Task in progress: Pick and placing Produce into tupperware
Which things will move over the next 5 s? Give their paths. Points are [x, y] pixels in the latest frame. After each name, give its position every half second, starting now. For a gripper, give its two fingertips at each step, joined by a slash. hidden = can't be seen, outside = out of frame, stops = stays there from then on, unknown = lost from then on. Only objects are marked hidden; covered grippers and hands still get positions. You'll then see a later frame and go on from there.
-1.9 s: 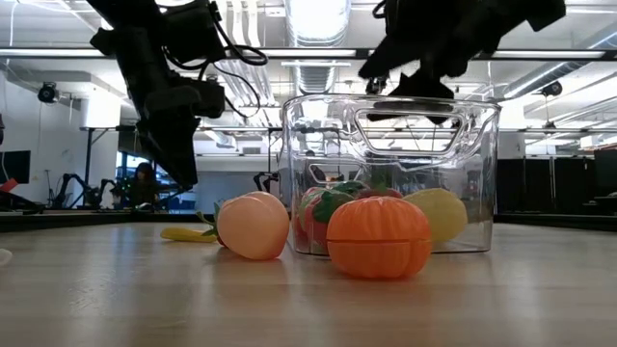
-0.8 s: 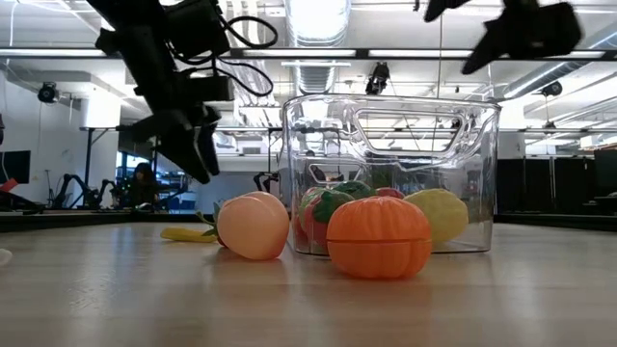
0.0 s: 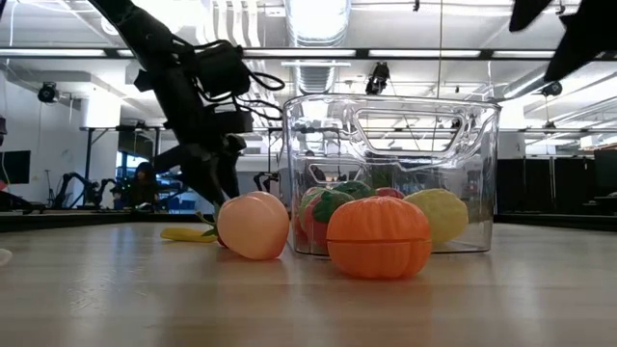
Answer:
small red toy fruit: hidden hidden hidden hidden [237, 191] [282, 120] hidden hidden hidden hidden hidden
robot's left gripper: [235, 200]/[224, 207] [236, 210]/[224, 219] [237, 223]/[224, 232] [235, 224]/[225, 231] [234, 213]/[228, 218] [280, 92]/[280, 88] [328, 127]/[334, 118] [328, 113]/[344, 86] [234, 123]/[232, 113] [181, 189]/[172, 193] [185, 211]/[170, 218]
robot's right gripper: [510, 35]/[544, 79] [524, 70]/[557, 107] [522, 69]/[556, 105] [524, 71]/[557, 107] [524, 73]/[557, 108] [467, 32]/[495, 69] [485, 14]/[504, 47] [500, 29]/[514, 54] [511, 47]/[524, 66] [511, 59]/[529, 80] [513, 70]/[531, 89]

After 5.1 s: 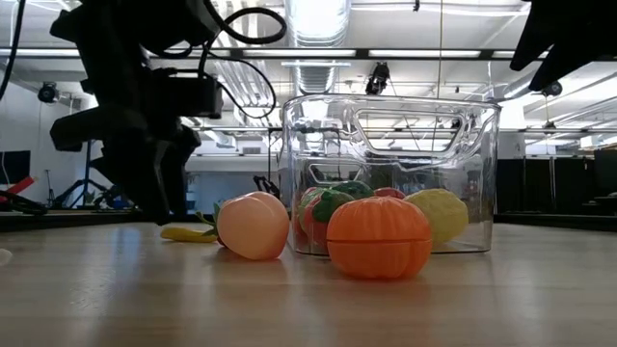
yellow toy banana: [191, 235] [191, 235] [190, 235] [189, 235] [200, 216] [248, 122] [311, 120] [363, 194] [385, 213] [408, 232] [416, 240]
robot's left gripper: [181, 215]/[167, 222] [187, 224]/[174, 232] [192, 236]/[184, 241] [187, 240]/[182, 243] [191, 236]/[189, 238] [245, 125]/[245, 125] [312, 92]/[312, 92] [312, 125]/[322, 116] [248, 162]/[243, 164] [247, 203]/[241, 211] [249, 225]/[243, 231]

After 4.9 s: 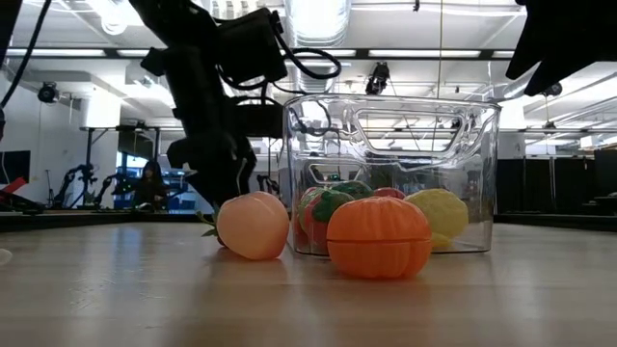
robot's left gripper: [248, 224]/[241, 230] [251, 226]/[248, 229] [246, 228]/[245, 229] [296, 97]/[297, 96] [338, 122]/[349, 107] [297, 108]/[309, 91] [218, 108]/[210, 104] [151, 145]/[138, 139] [134, 155]/[120, 147] [134, 157]/[119, 151] [134, 158]/[118, 152]
robot's right gripper: [509, 79]/[526, 94] [509, 79]/[526, 94] [509, 81]/[527, 96] [510, 84]/[528, 98] [516, 78]/[534, 97] [519, 5]/[530, 58] [493, 20]/[562, 79] [401, 56]/[523, 99] [327, 145]/[459, 171] [319, 202]/[435, 215] [334, 243]/[445, 250]

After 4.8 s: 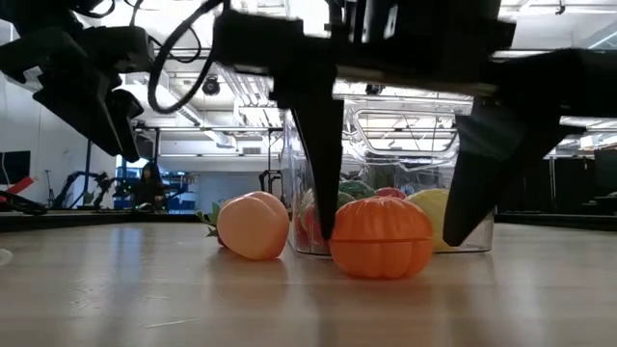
orange toy pumpkin: [381, 237] [389, 237] [390, 237] [365, 238] stops
robot's left gripper: [134, 158]/[118, 152] [134, 158]/[118, 152] [134, 158]/[118, 152] [135, 158]/[118, 152] [143, 156]/[128, 150] [171, 106]/[166, 93] [147, 90]/[142, 68] [223, 47]/[238, 7] [293, 63]/[332, 25] [295, 103]/[340, 55] [333, 104]/[387, 64]
robot's right gripper: [332, 224]/[445, 232] [331, 251]/[443, 258] [350, 254]/[430, 258] [341, 125]/[434, 145] [391, 36]/[466, 61] [427, 8]/[506, 31] outside outside outside outside outside

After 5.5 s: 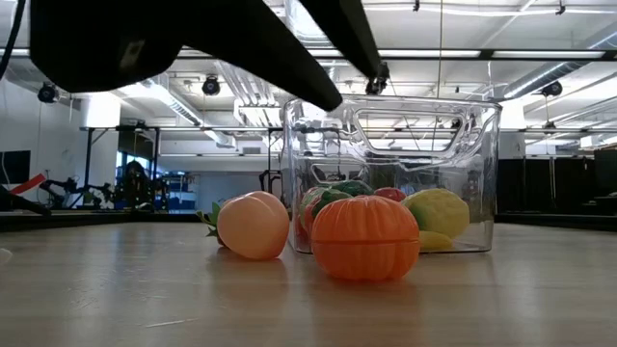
yellow toy banana: [416, 240] [416, 240] [416, 240] hidden hidden hidden hidden hidden [443, 238] stops
orange toy pumpkin: [365, 238] [365, 238] [372, 238] [405, 237] [405, 237] [405, 237] [406, 236] [448, 152] [472, 44] [407, 101] [406, 190]
clear plastic container: [390, 175] [390, 175] [390, 175] [390, 175] [390, 175] [392, 175] [396, 175] [400, 175] [407, 175] stops
robot's left gripper: [341, 99]/[368, 76] [264, 209]/[359, 151] [329, 209]/[427, 165] [342, 226]/[439, 194] [358, 224]/[438, 205] [374, 247]/[458, 230] [369, 260]/[436, 251] [418, 204]/[495, 179] [454, 32]/outside [381, 103]/[421, 94] [333, 101]/[382, 78]

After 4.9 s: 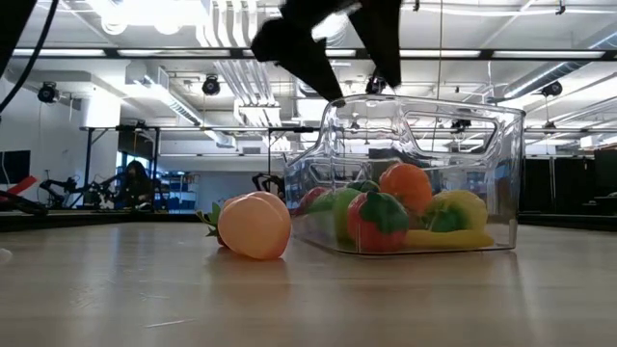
robot's left gripper: [342, 108]/[392, 92] [236, 130]/[285, 106] [222, 163]/[281, 140] [227, 153]/[285, 128] [233, 157]/[292, 137] [235, 172]/[292, 154] [232, 179]/[292, 158] [227, 195]/[283, 181] [231, 237]/[289, 222] [236, 243]/[291, 229] [258, 203]/[304, 181]
robot's right gripper: outside outside outside outside [442, 23]/[438, 44] [485, 85]/[478, 105] [493, 111]/[484, 127] stops

